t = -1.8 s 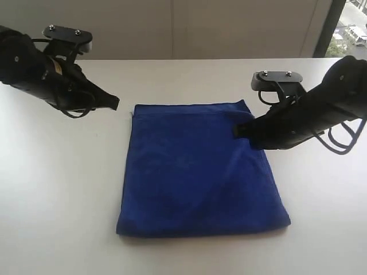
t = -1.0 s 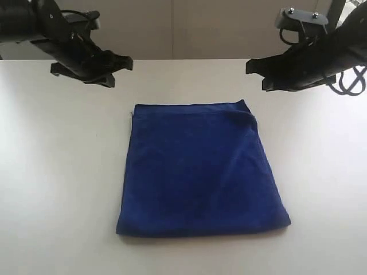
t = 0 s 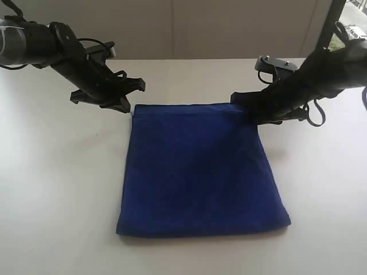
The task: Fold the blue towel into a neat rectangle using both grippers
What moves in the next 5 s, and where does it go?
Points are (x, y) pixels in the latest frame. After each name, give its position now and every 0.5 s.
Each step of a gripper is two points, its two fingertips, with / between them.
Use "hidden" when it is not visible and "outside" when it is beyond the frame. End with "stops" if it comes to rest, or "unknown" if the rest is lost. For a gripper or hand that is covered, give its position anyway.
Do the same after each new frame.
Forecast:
robot's left gripper: (129, 110)/(131, 109) (129, 110)/(131, 109) (129, 110)/(131, 109) (129, 110)/(131, 109) (129, 110)/(131, 110) (129, 110)/(131, 110) (129, 110)/(131, 110) (129, 110)/(131, 110) (128, 111)/(130, 111) (134, 116)/(150, 113) (133, 111)/(149, 107)
robot's right gripper: (241, 118)/(255, 122) (226, 118)/(238, 121) (231, 103)/(244, 105) (238, 101)/(251, 106) (240, 109)/(253, 115) (238, 113)/(251, 119) (228, 111)/(240, 117) (236, 111)/(239, 112) (239, 98)/(239, 98) stops

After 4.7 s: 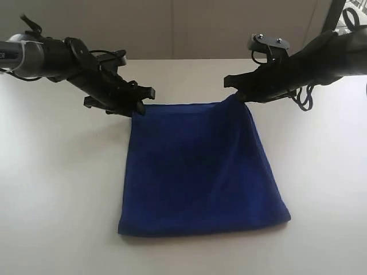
blue towel: (199, 171) (199, 171) (199, 171) (199, 171) (198, 171) (197, 169) (195, 164) (194, 157) (194, 150) (196, 142) (196, 149)
robot's left gripper: (134, 115)/(150, 111) (133, 112)/(149, 110) (138, 117)/(144, 116) (137, 119)/(146, 118) (138, 119)/(146, 118) (141, 114)/(143, 114) (140, 95)/(143, 95) (140, 89)/(142, 89) (138, 76)/(141, 76) (137, 79)/(140, 79) (137, 101)/(139, 101)
robot's right gripper: (237, 98)/(238, 99) (237, 99)/(238, 99) (237, 99)/(238, 99) (237, 99)/(238, 99) (237, 99)/(238, 99) (237, 100)/(237, 100) (239, 95)/(240, 95) (242, 88)/(243, 88) (243, 83)/(243, 83) (249, 73)/(250, 73) (248, 104)/(249, 104)

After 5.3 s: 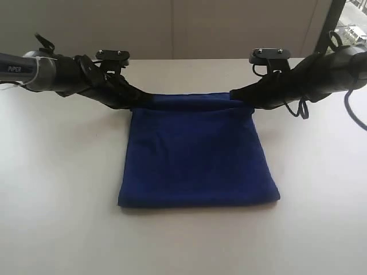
blue towel: (196, 154) (195, 145) (193, 147) (193, 147) (193, 147) (193, 147) (195, 150) (196, 154) (198, 159) (199, 163) (199, 163)
robot's left gripper: (137, 103)/(139, 103) (136, 90)/(138, 90) (121, 98)/(149, 99) (134, 89)/(145, 89) (149, 151)/(151, 152) (147, 157)/(148, 157) (148, 161)/(149, 161) (146, 170)/(148, 171) (139, 127)/(141, 127) (127, 95)/(129, 95) (134, 99)/(139, 98)
robot's right gripper: (250, 103)/(251, 103) (251, 89)/(251, 89) (240, 96)/(256, 94) (232, 70)/(233, 70) (239, 132)/(239, 132) (246, 145)/(246, 145) (240, 161)/(241, 161) (251, 175)/(251, 175) (243, 114)/(244, 114) (251, 88)/(251, 88) (247, 102)/(256, 104)

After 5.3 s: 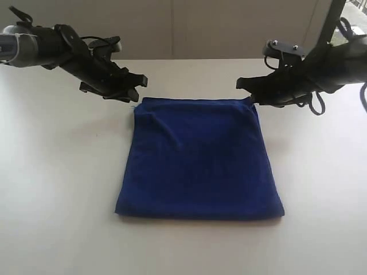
blue towel: (199, 163) (199, 163) (199, 163) (199, 161) (199, 161) (198, 160) (196, 155) (197, 148) (198, 146) stops
robot's left gripper: (132, 100)/(142, 98) (132, 100)/(143, 98) (132, 100)/(143, 98) (133, 100)/(144, 97) (136, 109)/(146, 106) (140, 108)/(142, 108) (142, 92)/(144, 91) (152, 72)/(154, 71) (152, 81)/(154, 81) (147, 92)/(160, 89) (136, 81)/(152, 77)
robot's right gripper: (250, 100)/(260, 102) (247, 101)/(256, 103) (250, 108)/(250, 108) (246, 88)/(246, 88) (246, 88)/(246, 88) (247, 85)/(248, 85) (248, 85)/(248, 85) (251, 75)/(251, 75) (256, 86)/(256, 86) (252, 102)/(262, 102) (244, 75)/(257, 75)

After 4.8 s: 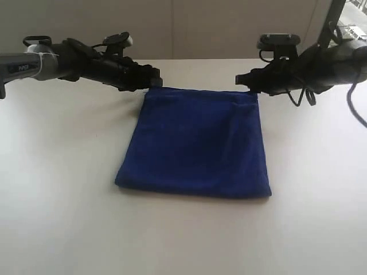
robot's left gripper: (147, 86)/(166, 81) (131, 106)/(133, 105) (149, 143)/(151, 143) (144, 153)/(146, 154) (147, 97)/(148, 98) (156, 89)/(158, 89) (154, 94)/(156, 94) (151, 89)/(152, 89) (151, 74)/(152, 74) (155, 95)/(156, 95) (151, 90)/(152, 90)
robot's right gripper: (248, 84)/(267, 84) (236, 102)/(236, 102) (236, 144)/(236, 144) (245, 160)/(245, 160) (244, 115)/(244, 115) (244, 130)/(244, 130) (244, 132)/(244, 132) (245, 141)/(245, 141) stops

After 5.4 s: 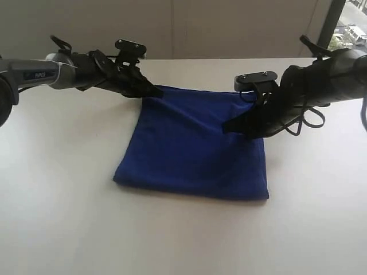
robot's left gripper: (152, 89)/(153, 89) (147, 103)/(148, 103) (141, 130)/(142, 130) (139, 125)/(141, 125) (149, 142)/(150, 143) stops
robot's right gripper: (246, 136)/(246, 135) (246, 119)/(246, 119) (259, 130)/(260, 130) (258, 128)/(258, 128) (243, 159)/(243, 159) (245, 163)/(245, 163) (250, 161)/(250, 161) (242, 128)/(242, 128) (251, 142)/(251, 142) (254, 120)/(254, 120) (246, 116)/(246, 116)

